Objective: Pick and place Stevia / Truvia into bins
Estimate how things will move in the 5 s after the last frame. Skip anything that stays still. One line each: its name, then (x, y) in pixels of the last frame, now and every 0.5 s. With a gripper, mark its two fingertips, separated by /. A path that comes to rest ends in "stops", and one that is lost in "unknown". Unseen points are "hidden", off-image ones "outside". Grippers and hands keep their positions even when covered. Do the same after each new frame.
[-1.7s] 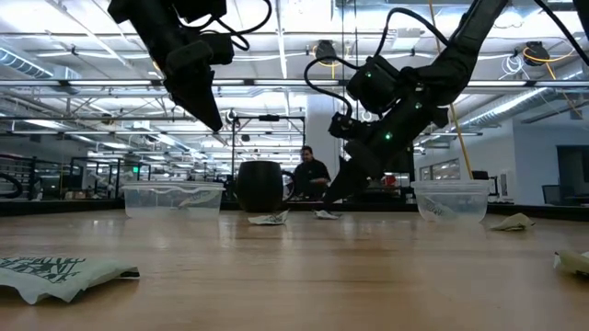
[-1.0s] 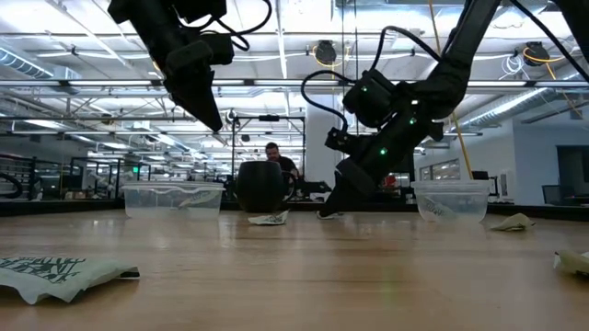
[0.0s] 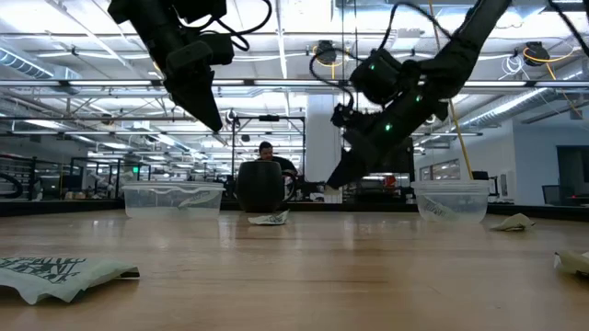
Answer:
white and green sweetener packet: (332, 188) (409, 173) (443, 185) (448, 208) stops
robot's left gripper: (220, 130)/(221, 127) (220, 130)/(221, 127) (220, 130)/(221, 127) (220, 130)/(221, 127) (239, 115)/(241, 110) (280, 146)/(282, 140) (268, 214)/(272, 213) (269, 208)/(273, 208) (277, 200)/(281, 200) (282, 199)/(283, 201) (286, 197)/(286, 199)
robot's right gripper: (341, 182)/(341, 182) (414, 145)/(415, 145) (460, 174)/(460, 174) (445, 168)/(447, 169) (417, 147)/(417, 148) (390, 92)/(389, 95) stops

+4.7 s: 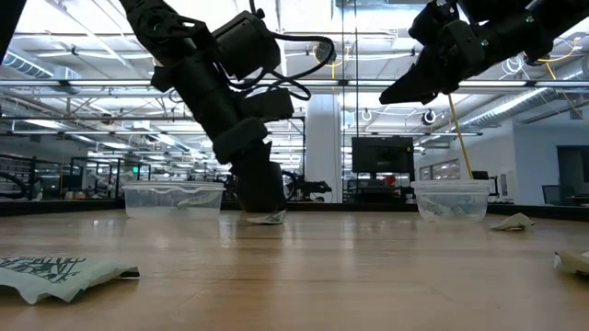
pale green Stevia packet: (267, 219) (270, 218) (273, 217) (272, 211) (246, 171) (207, 136) (189, 167) (171, 199) stops
robot's left gripper: (282, 199)/(283, 201) (286, 197)/(285, 200) (284, 217)/(280, 225) (284, 218)/(283, 220) (277, 166)/(277, 166) (177, 136)/(176, 136) (160, 177)/(160, 178) (171, 175)/(175, 177) (206, 158)/(209, 157) (245, 120)/(247, 113) (245, 120)/(247, 113)
robot's right gripper: (391, 93)/(389, 96) (391, 93)/(389, 96) (391, 93)/(389, 96) (391, 93)/(389, 96) (391, 94)/(390, 97) (391, 95)/(390, 98) (391, 94)/(390, 98) (391, 94)/(390, 98) (389, 96)/(389, 100) (386, 61)/(380, 68) (495, 73)/(478, 81)

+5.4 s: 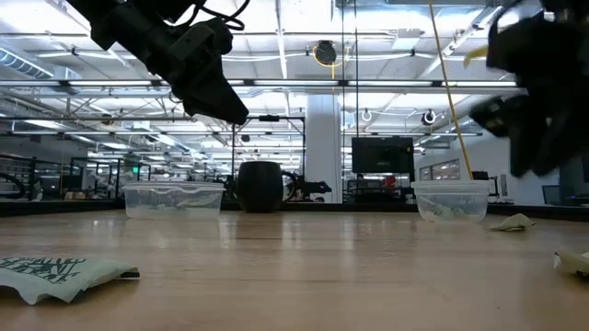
cream sweetener packet: (513, 223) (513, 223) (512, 223) (511, 223) (510, 223) (495, 222) (440, 148) (441, 186) (449, 206) stops
robot's left gripper: (245, 120)/(247, 113) (246, 120)/(247, 114) (246, 120)/(247, 114) (246, 120)/(247, 114) (246, 120)/(247, 114) (246, 120)/(247, 114) (246, 120)/(247, 114) (247, 119)/(248, 113) (246, 119)/(248, 113) (230, 93)/(217, 78) (97, 70)/(72, 9)
robot's right gripper: (526, 151)/(510, 153) (512, 174)/(499, 173) (513, 186)/(500, 184) (511, 195)/(498, 192) (511, 198)/(502, 195) (495, 199)/(495, 199) (442, 132)/(442, 132) (443, 158)/(443, 157) (406, 117)/(407, 118) (397, 45)/(393, 52) (396, 44)/(392, 48)

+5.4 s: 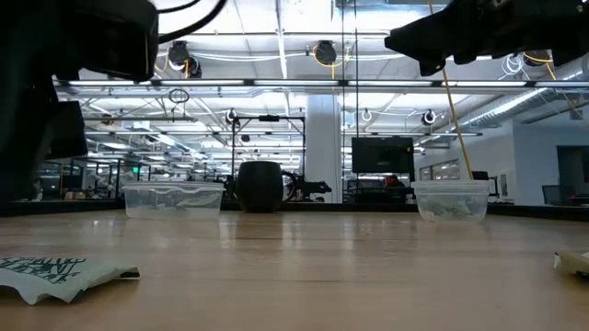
pale green Stevia packet: (53, 277) (53, 277) (53, 277) (63, 276) (73, 275) (78, 277) (83, 278) (87, 277) (89, 277) (89, 277) (97, 277)
robot's left gripper: (14, 188)/outside (44, 213)/(1, 188) (44, 214)/outside (36, 264)/outside (53, 250)/outside (14, 240)/outside (18, 245)/outside (54, 238)/outside (58, 233)/outside (84, 235)/(7, 244) (79, 241)/(4, 252)

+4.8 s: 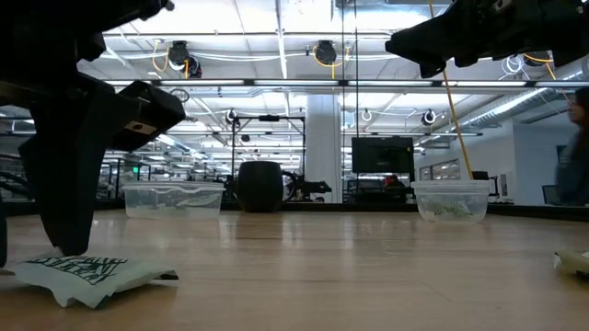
pale green Stevia packet: (89, 277) (108, 277) (110, 277) (114, 261) (157, 183) (189, 140) (173, 206) stops
robot's left gripper: (71, 242)/outside (102, 238)/(38, 247) (123, 245)/(53, 259) (99, 288)/(23, 309) (152, 208)/(148, 209) (178, 123)/(178, 123) (163, 174)/(160, 179) (187, 161)/(186, 167) (255, 127)/(258, 129) stops
robot's right gripper: (397, 44)/(393, 49) (397, 44)/(393, 49) (397, 44)/(393, 49) (397, 45)/(393, 50) (397, 45)/(393, 50) (398, 47)/(393, 52) (398, 47)/(393, 51) (406, 48)/(400, 52) (450, 37)/(438, 50) (546, 109)/(511, 124) outside/(510, 173)

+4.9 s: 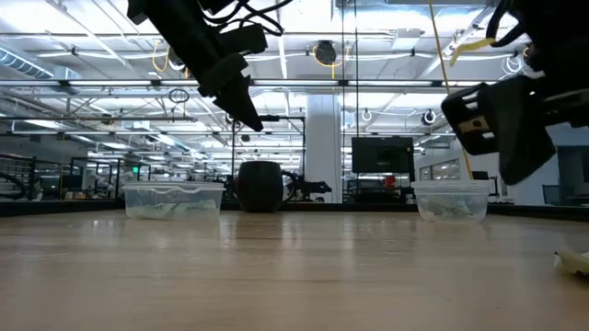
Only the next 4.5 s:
cream sweetener packet: (579, 263) (565, 262) (565, 268) (512, 211) (459, 153) (451, 165) (454, 193) (456, 205) stops
robot's left gripper: (259, 127)/(261, 129) (259, 127)/(261, 129) (259, 127)/(261, 129) (259, 127)/(261, 129) (259, 127)/(261, 129) (259, 127)/(261, 129) (259, 127)/(261, 129) (198, 109)/(200, 110) (129, 66)/(132, 61) (147, 60)/(144, 50)
robot's right gripper: (572, 157)/(503, 167) outside/(524, 236) outside/(543, 256) (509, 195)/(495, 194) (448, 132)/(447, 130) (452, 148)/(449, 146) (455, 156)/(449, 152) (463, 101)/(457, 101) (475, 60)/(470, 67) outside/(467, 2)

